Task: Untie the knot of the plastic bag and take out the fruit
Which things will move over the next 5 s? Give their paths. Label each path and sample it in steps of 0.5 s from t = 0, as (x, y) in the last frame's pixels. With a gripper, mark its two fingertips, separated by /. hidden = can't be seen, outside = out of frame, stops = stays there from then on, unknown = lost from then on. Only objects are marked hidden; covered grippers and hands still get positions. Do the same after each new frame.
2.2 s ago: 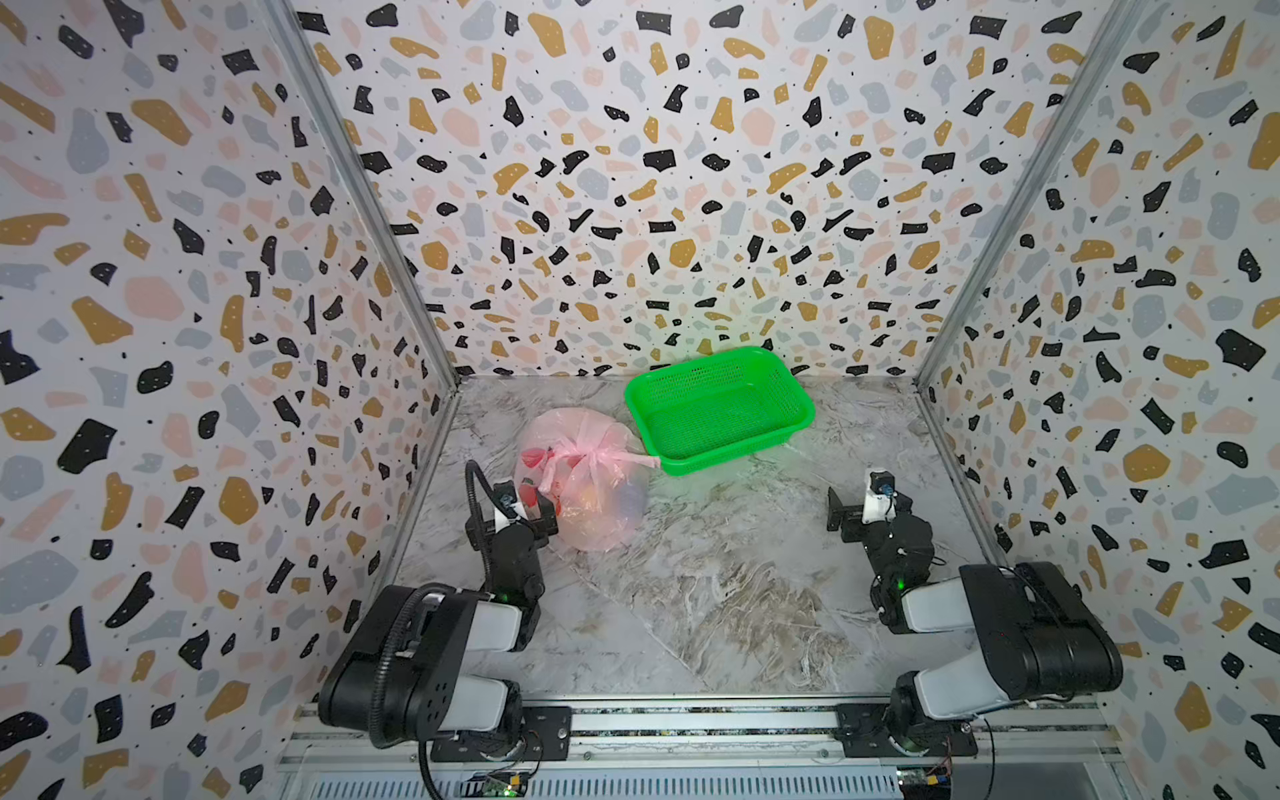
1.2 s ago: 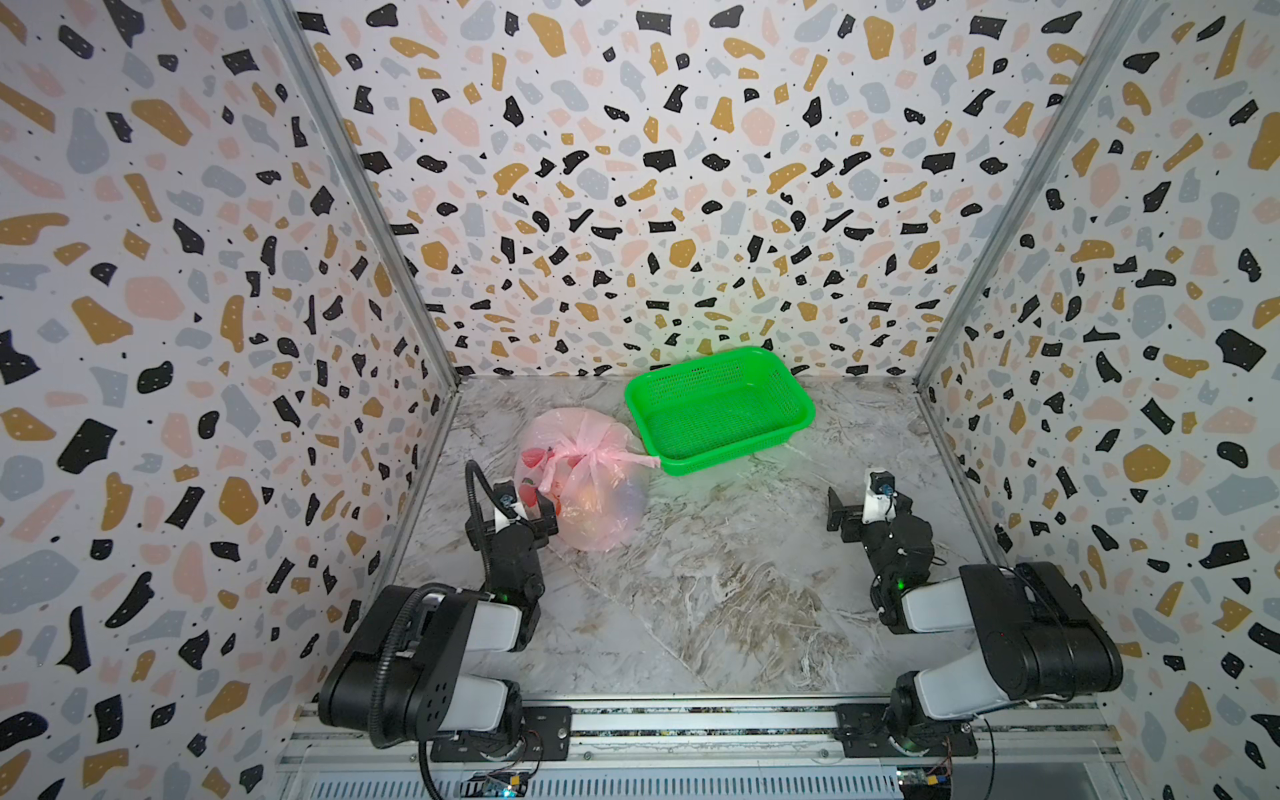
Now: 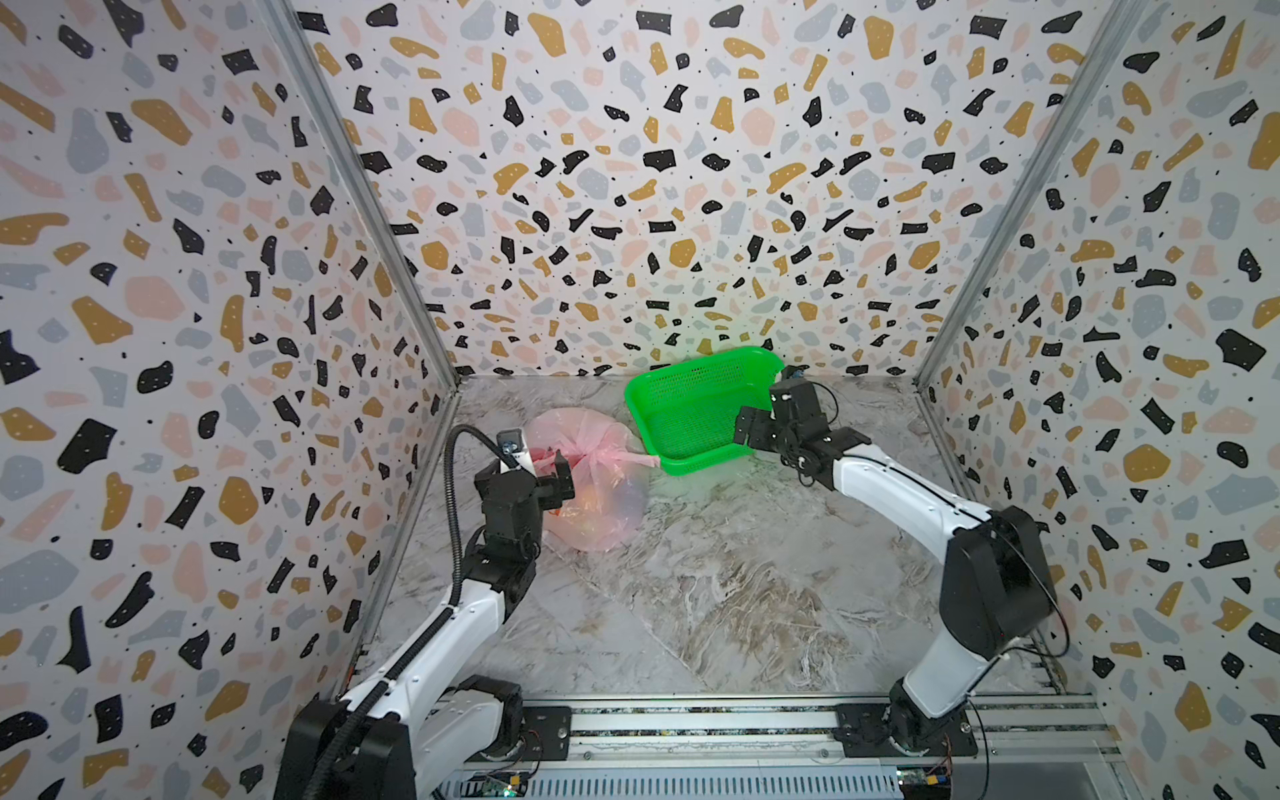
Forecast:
green plastic basket: (718, 408) (718, 409) (721, 413) (755, 428) (790, 442) (790, 442) (796, 441) (816, 438) (852, 438) (882, 440) (882, 438)
right gripper: (736, 426)/(752, 442) (715, 432)/(728, 449) (721, 443)/(731, 457) (779, 448)/(787, 457) (809, 439)/(819, 451) (734, 437)/(750, 449) (715, 451)/(728, 457) (736, 456)/(746, 460) (771, 460)/(782, 464) (800, 464)/(812, 468) (800, 463)/(813, 468)

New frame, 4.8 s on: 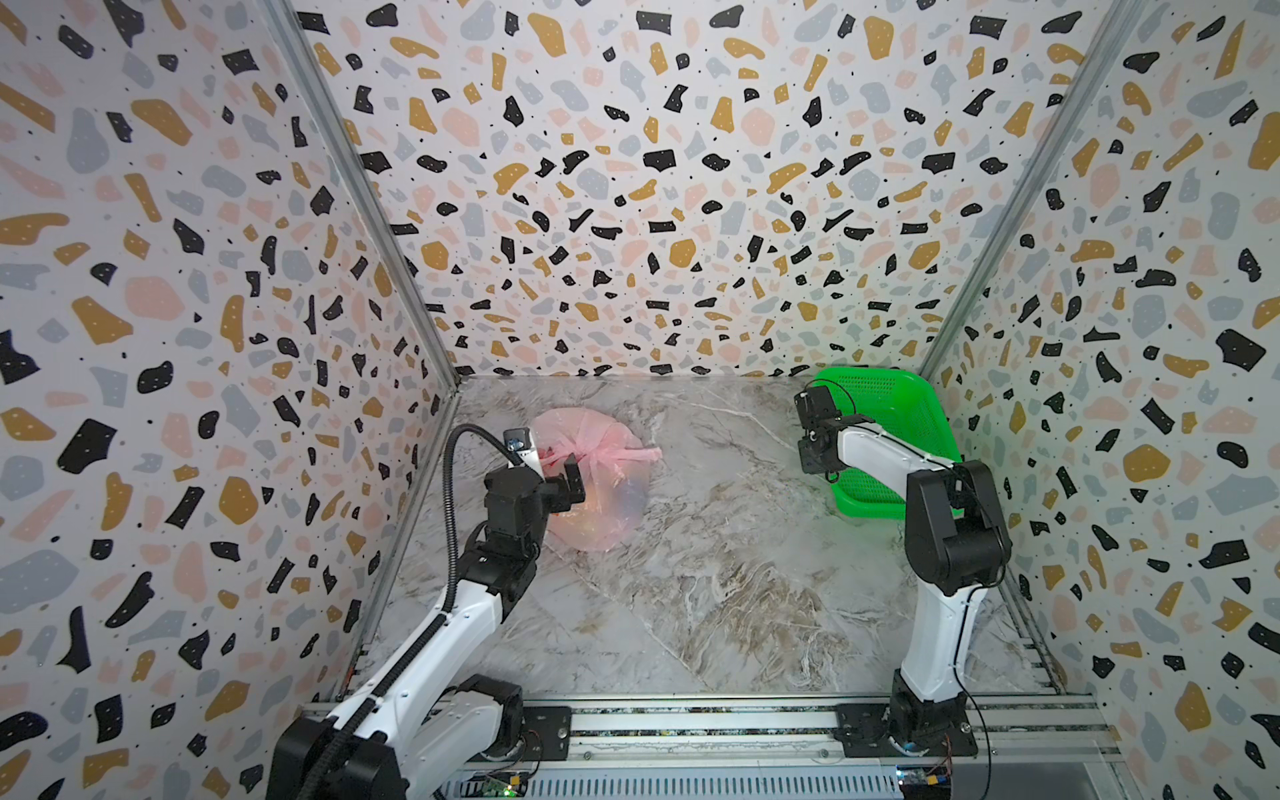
pink plastic bag: (586, 478) (586, 478) (586, 478) (586, 478) (587, 478) (604, 485) (639, 506) (670, 550) (668, 550) (674, 551) (713, 548)
round yellow-orange fruit: (582, 518) (582, 518) (582, 518) (582, 518) (583, 518) (586, 520) hidden (655, 589) (650, 584) (653, 582) (674, 572)
left gripper: (512, 468)/(572, 464) (514, 470)/(574, 466) (540, 461)/(585, 460) (567, 467)/(601, 469) (592, 478)/(615, 483) (617, 484)/(629, 489) (654, 511)/(666, 518) (659, 557)/(669, 566) (639, 541)/(651, 554) (633, 545)/(645, 557) (647, 547)/(659, 560)
right gripper: (806, 464)/(818, 468) (792, 462)/(806, 468) (782, 452)/(796, 459) (777, 448)/(791, 456) (776, 448)/(790, 456) (777, 449)/(791, 457) (777, 450)/(791, 460) (756, 451)/(766, 471) (686, 475)/(699, 490) (684, 486)/(692, 494) (758, 497)/(765, 506)

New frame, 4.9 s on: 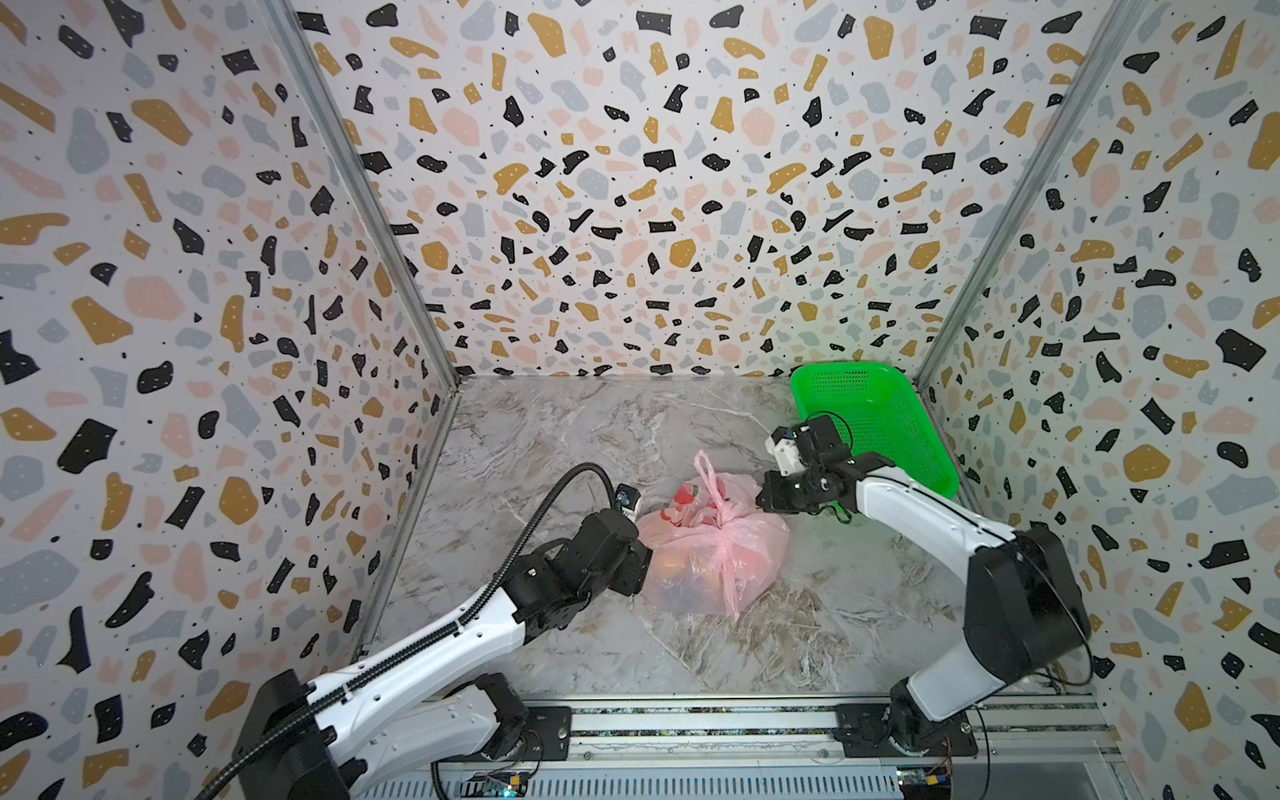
left gripper: (640, 548)/(652, 560) (673, 545)/(685, 562) (696, 544)/(706, 562) (705, 542)/(713, 556) (695, 546)/(701, 555) (683, 551)/(689, 558) (669, 551)/(675, 557) (644, 542)/(650, 548) (619, 538)/(624, 546) (615, 533)/(619, 541) (656, 498)/(671, 511)
right gripper: (758, 496)/(764, 504) (760, 503)/(767, 514) (758, 514)/(771, 529) (753, 529)/(775, 550) (737, 541)/(763, 564) (723, 545)/(741, 560) (726, 531)/(734, 539) (755, 518)/(761, 526) (784, 518)/(790, 526) stops

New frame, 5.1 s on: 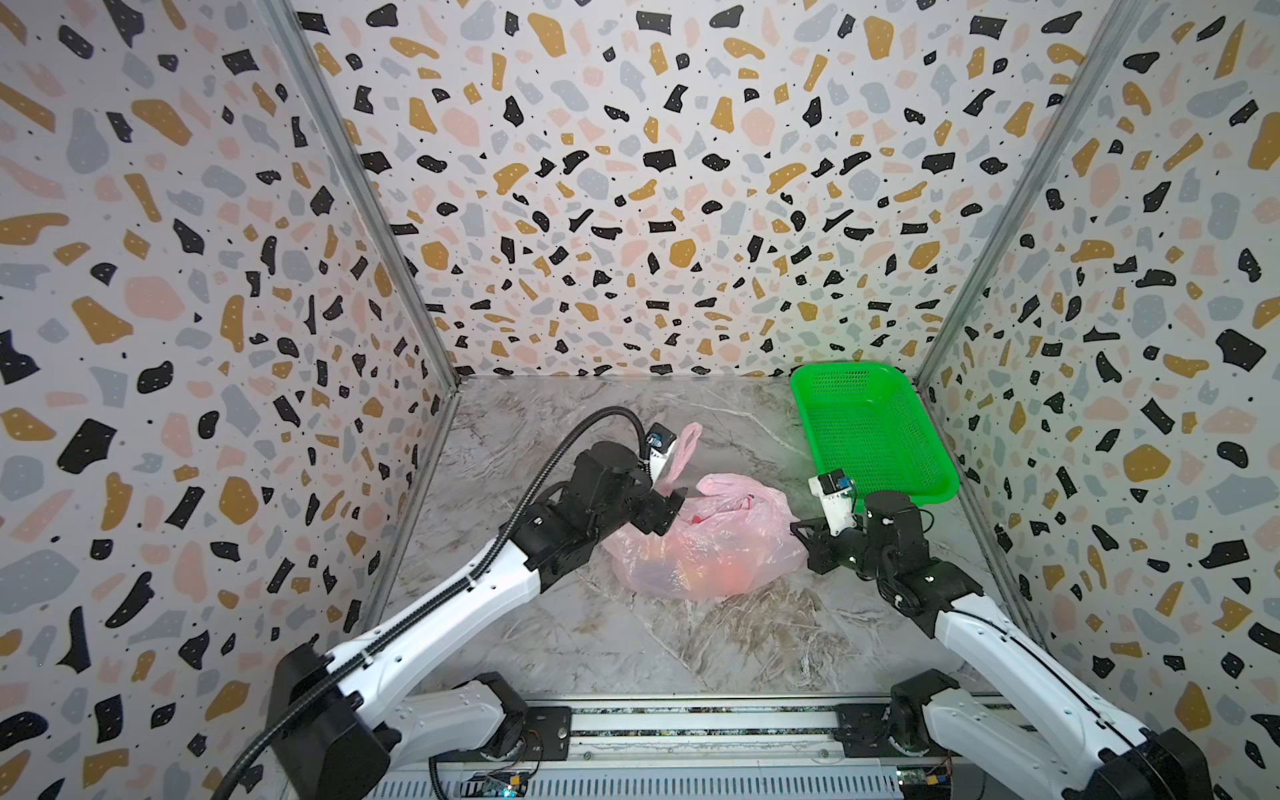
pink plastic bag: (706, 536) (706, 536) (701, 539) (698, 550) (696, 558) (697, 560) (698, 562) (699, 554) (695, 541) stops
round yellow-orange fruit: (694, 572) (694, 572) (680, 568) (672, 567) (666, 566) (664, 567) (662, 568) (664, 562) (653, 552) stops
left gripper: (666, 490)/(684, 504) (670, 480)/(678, 486) (638, 503)/(646, 509) (624, 536)/(632, 542) (612, 562)/(620, 568) (612, 563)/(620, 569) (612, 564)/(620, 570) (610, 563)/(618, 569) (607, 560)/(615, 566) (606, 549)/(625, 557) (606, 528)/(652, 540)
right gripper: (790, 524)/(796, 532) (792, 524)/(798, 532) (768, 534)/(777, 543) (722, 541)/(739, 552) (684, 546)/(706, 561) (674, 547)/(696, 564) (664, 548)/(686, 568) (677, 515)/(688, 528) (681, 481)/(691, 491) (683, 460)/(691, 468) (682, 460)/(690, 468)

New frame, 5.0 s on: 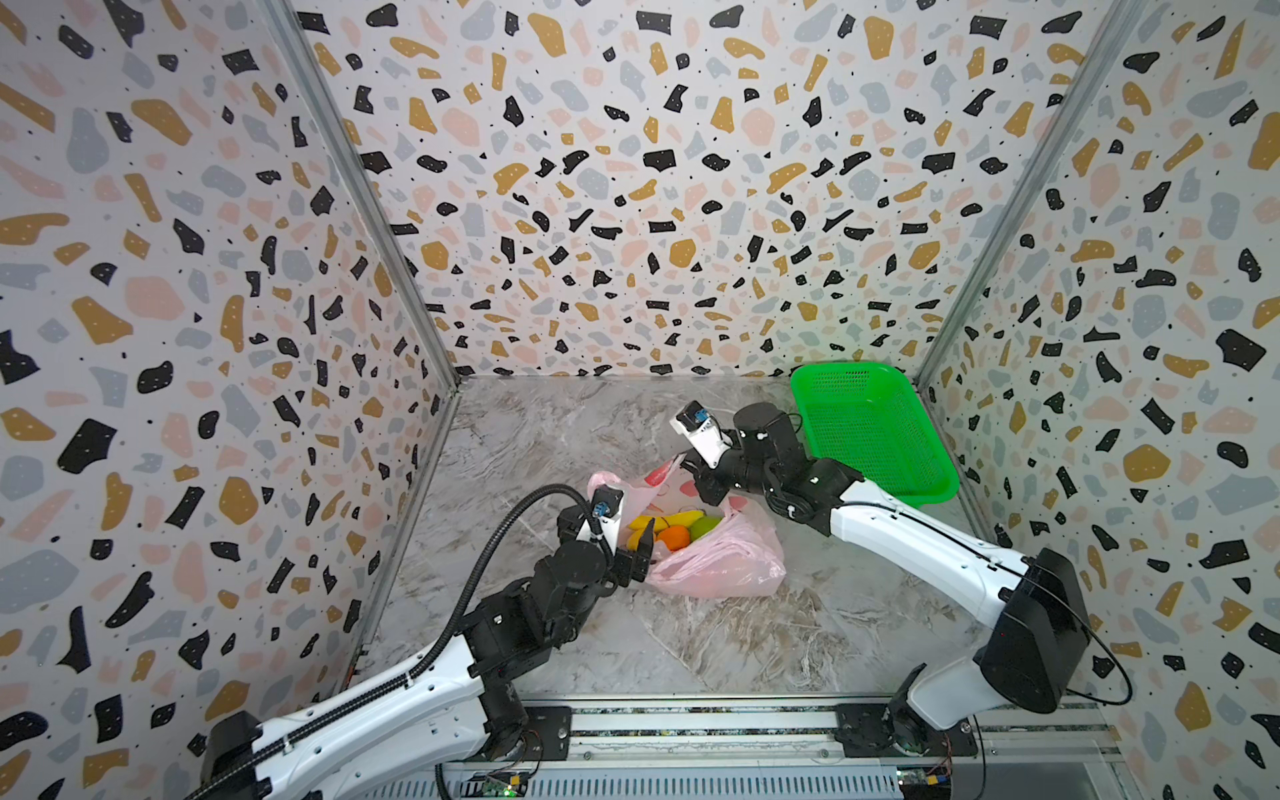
pink plastic bag: (694, 534) (686, 528) (677, 522) (673, 527) (670, 531) (670, 537) (674, 544) (674, 543) (671, 538) (671, 542) (671, 557)
left gripper: (606, 528)/(652, 540) (591, 516)/(630, 521) (614, 521)/(624, 527) (609, 525)/(618, 531) (603, 528)/(612, 534) (603, 537)/(611, 543) (607, 552)/(615, 558) (605, 554)/(612, 560) (606, 560)/(614, 566) (600, 561)/(609, 566) (585, 562)/(595, 566)
right gripper: (682, 460)/(690, 468) (675, 451)/(683, 459) (666, 453)/(674, 463) (660, 486)/(670, 499) (654, 518)/(666, 536) (659, 545)/(674, 565) (670, 555)/(688, 576) (643, 530)/(663, 549) (653, 499)/(665, 521) (659, 539)/(674, 562) (669, 594)/(687, 620)

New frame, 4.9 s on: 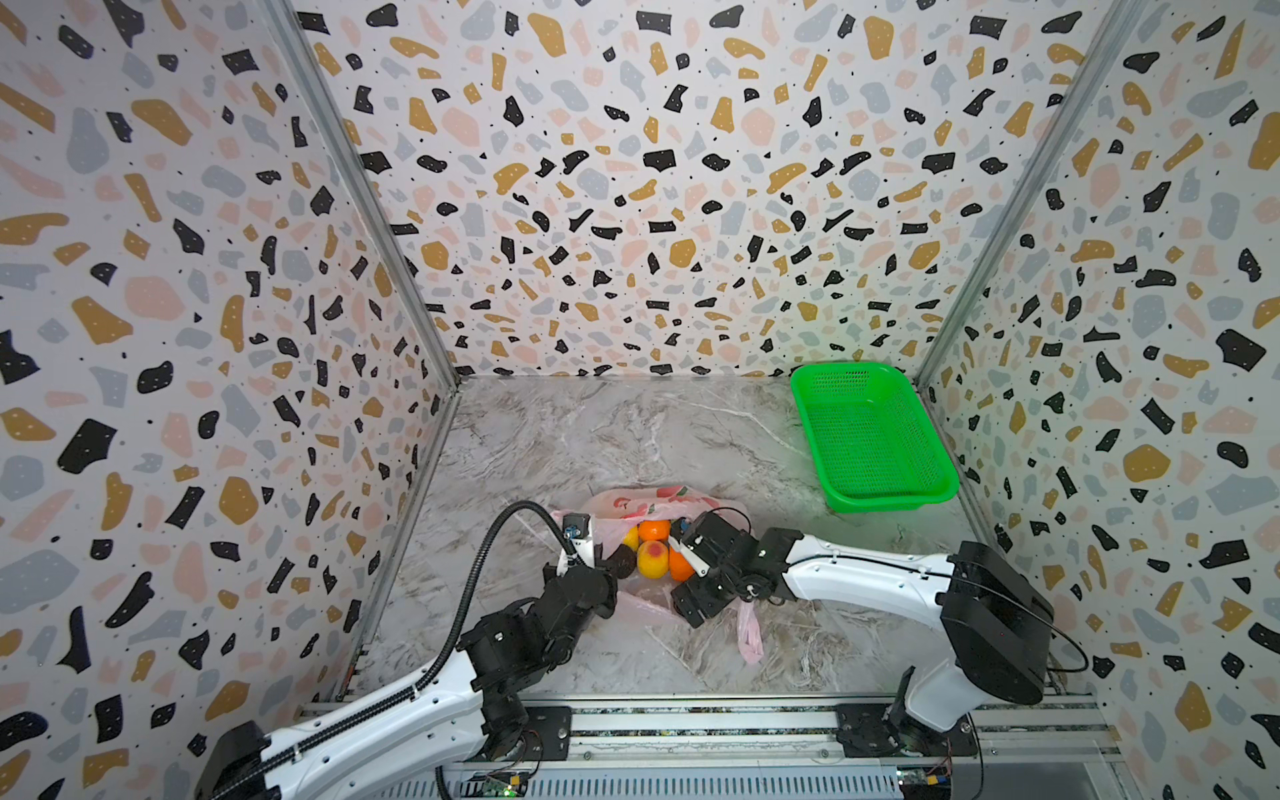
round yellow-orange fruit: (652, 558) (650, 558) hidden (652, 558) (650, 560) (650, 557) hidden hidden hidden (656, 579) (664, 598)
right gripper: (674, 598)/(692, 624) (636, 571)/(655, 596) (623, 549)/(640, 575) (642, 586)/(662, 611) (651, 608)/(671, 634) (642, 581)/(663, 607) (634, 570)/(655, 595) (631, 565)/(652, 589) (636, 567)/(658, 592) (645, 579)/(667, 608) (654, 598)/(676, 628)

